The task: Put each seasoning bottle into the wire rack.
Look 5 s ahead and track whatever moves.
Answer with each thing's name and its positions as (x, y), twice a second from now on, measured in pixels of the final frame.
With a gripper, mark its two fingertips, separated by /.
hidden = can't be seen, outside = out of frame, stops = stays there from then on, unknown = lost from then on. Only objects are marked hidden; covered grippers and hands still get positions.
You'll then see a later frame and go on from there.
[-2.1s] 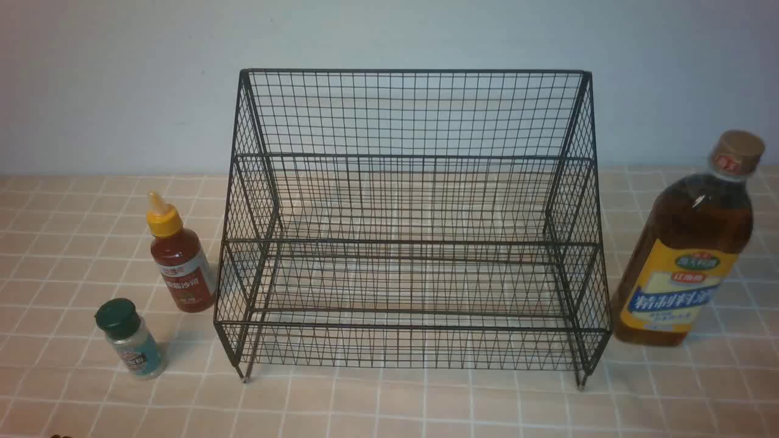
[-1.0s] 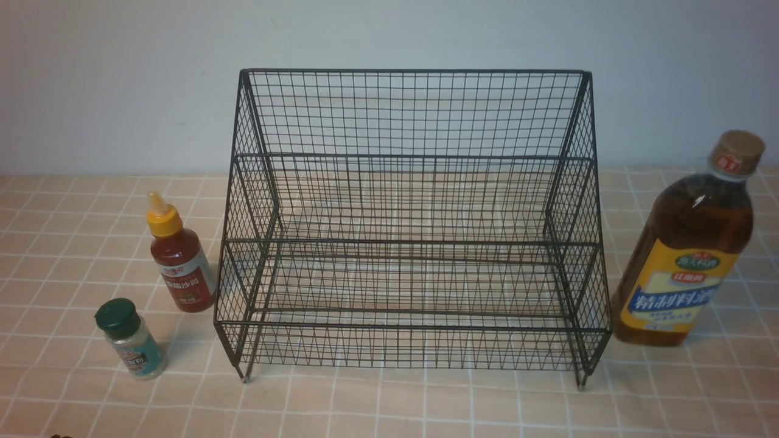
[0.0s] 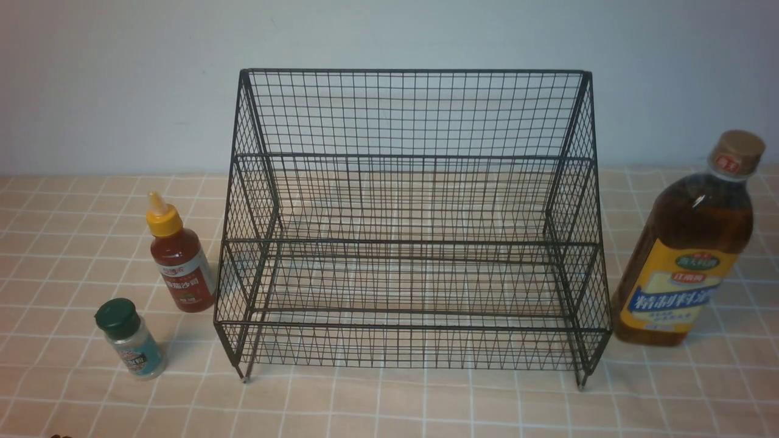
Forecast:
large cooking wine bottle with yellow label: (685, 248) (685, 248) (712, 186) (745, 108) (744, 45) (628, 44) (567, 36) (565, 39) (557, 92) (547, 144) (539, 154)
robot's right gripper: outside (732, 108)/outside (693, 151)/(729, 148) outside outside outside outside outside outside (538, 53)/(569, 50) (552, 1)/outside

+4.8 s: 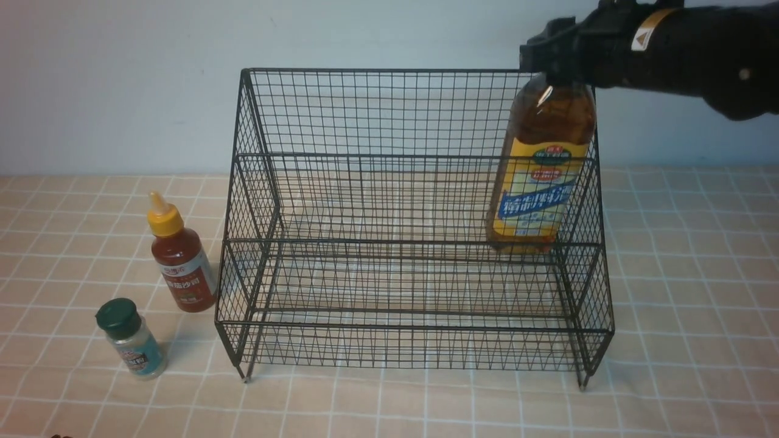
robot's left gripper: outside outside outside outside outside outside outside outside outside outside (155, 395)/(155, 395)
robot's right gripper: (537, 47)/(571, 44) outside outside outside outside outside outside stops

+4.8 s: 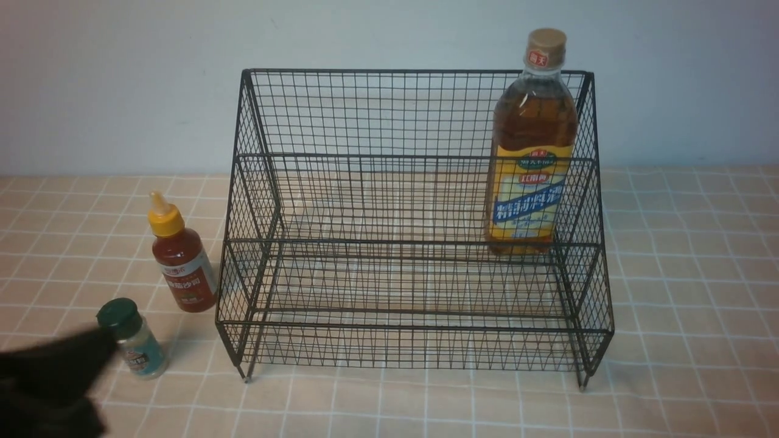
small shaker with green cap: (129, 338) (129, 338) (129, 338) (131, 339) (104, 332) (146, 258) (240, 259) (269, 287) (271, 295) stops
robot's left gripper: (108, 341)/(108, 341) (105, 343)/(105, 343) (79, 302)/(105, 303) (91, 315)/(154, 320) (91, 327)/(127, 331) (89, 213)/(133, 219) (232, 237)/(270, 245) (257, 277)/(292, 285) (257, 294)/(299, 304) (231, 219)/(274, 230) (120, 185)/(120, 185)

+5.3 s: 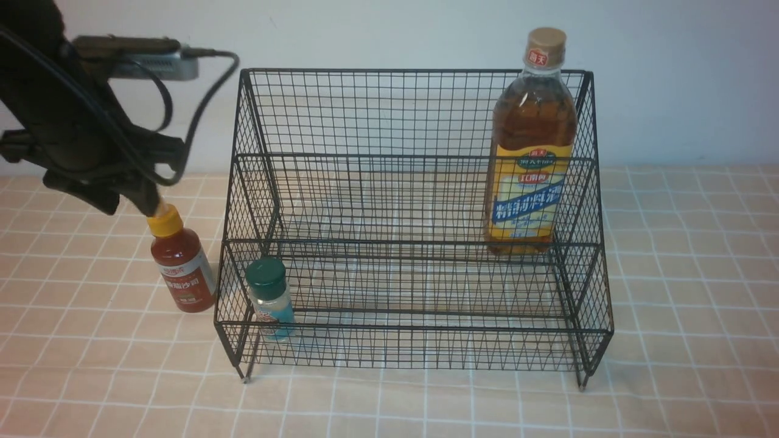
red sauce bottle with yellow nozzle: (180, 258) (180, 258) (166, 254) (177, 236) (221, 209) (266, 182) (288, 203) (301, 230) (306, 236) stops
robot's left gripper: (121, 207)/(153, 209) (135, 209)/(192, 213) (152, 224)/(179, 227) (86, 69)/(122, 72) outside/(253, 0) (278, 100)/(310, 108) (269, 141)/(299, 149) (293, 186)/(321, 194) (284, 170)/(329, 182) outside outside

